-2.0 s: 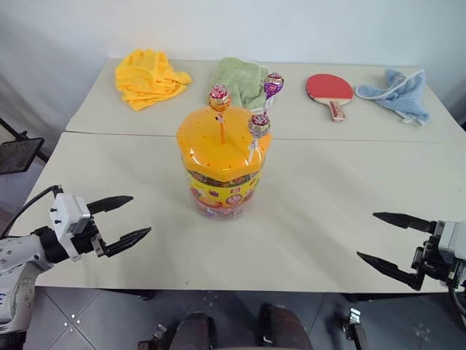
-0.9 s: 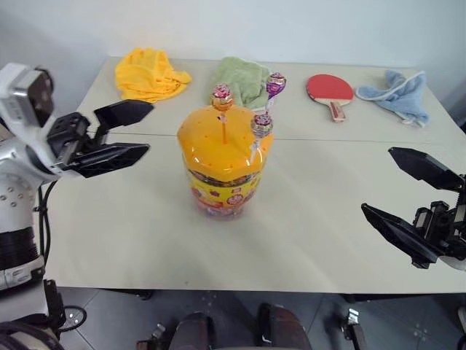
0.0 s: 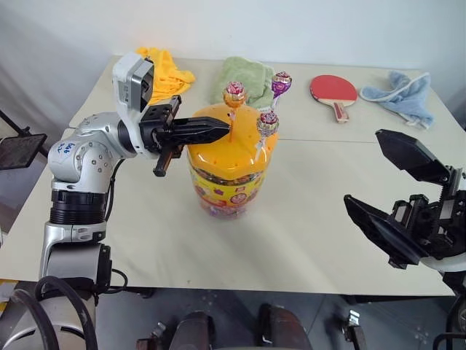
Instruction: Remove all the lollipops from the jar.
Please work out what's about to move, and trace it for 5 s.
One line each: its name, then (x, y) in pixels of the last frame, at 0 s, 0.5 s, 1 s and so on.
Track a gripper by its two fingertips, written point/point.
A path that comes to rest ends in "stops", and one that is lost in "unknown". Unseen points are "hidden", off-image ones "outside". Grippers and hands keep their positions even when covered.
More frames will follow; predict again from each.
orange lollipop: (233, 106) (224, 107) (237, 105) (241, 106) (249, 104) (242, 105) (240, 106) (168, 92) (108, 145) (107, 214) (118, 212)
pink lollipop with white stick: (265, 131) (260, 131) (270, 131) (273, 130) (276, 130) (274, 130) (271, 131) (262, 132) (262, 134) (262, 135) (265, 128)
purple lollipop: (279, 91) (273, 93) (286, 91) (288, 92) (292, 91) (290, 92) (286, 93) (280, 93) (281, 95) (279, 95) (272, 94)
left gripper: (230, 126)/(230, 130) (184, 51)/(185, 55) (216, 127)/(215, 145) (240, 122)/(240, 141) (242, 124)/(242, 128) (240, 110)/(241, 125) (247, 115)/(246, 132) (178, 99)/(179, 107) (117, 149)/(117, 152) (100, 200)/(104, 207) (104, 166)/(114, 192)
right gripper: (376, 132)/(344, 196) (366, 133)/(339, 198) (357, 142)/(338, 201) (357, 144)/(335, 201) (356, 144)/(333, 203) (357, 144)/(332, 202) (357, 144)/(332, 202) (356, 133)/(335, 199) (338, 138)/(323, 210) (315, 155)/(307, 214) (315, 130)/(303, 173)

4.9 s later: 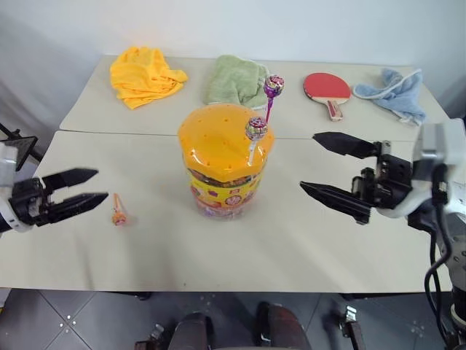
pink lollipop with white stick: (255, 136) (295, 105) (334, 74) (385, 78) (407, 206) (419, 216) (431, 226) (441, 234) (445, 240) (435, 238) hidden
purple lollipop: (272, 94) (274, 94) (276, 94) (280, 95) (266, 93) (267, 93) (268, 93) (269, 93) (368, 34) (397, 168) (390, 209)
left gripper: (98, 171)/(108, 194) (120, 155)/(127, 186) (142, 139)/(146, 177) (157, 131)/(159, 177) (172, 174)/(167, 222) (160, 162)/(158, 205) (148, 151)/(150, 188) (139, 139)/(143, 173) (154, 142)/(156, 183) (170, 170)/(168, 214) (165, 179)/(166, 218)
right gripper: (312, 136)/(299, 183) (322, 114)/(313, 146) (332, 92)/(326, 109) (363, 101)/(361, 105) (411, 219)/(408, 222) (357, 177)/(351, 185) (302, 134)/(293, 149) (257, 103)/(248, 117) (344, 52)/(341, 58) (389, 178)/(388, 181) (393, 195)/(375, 216)

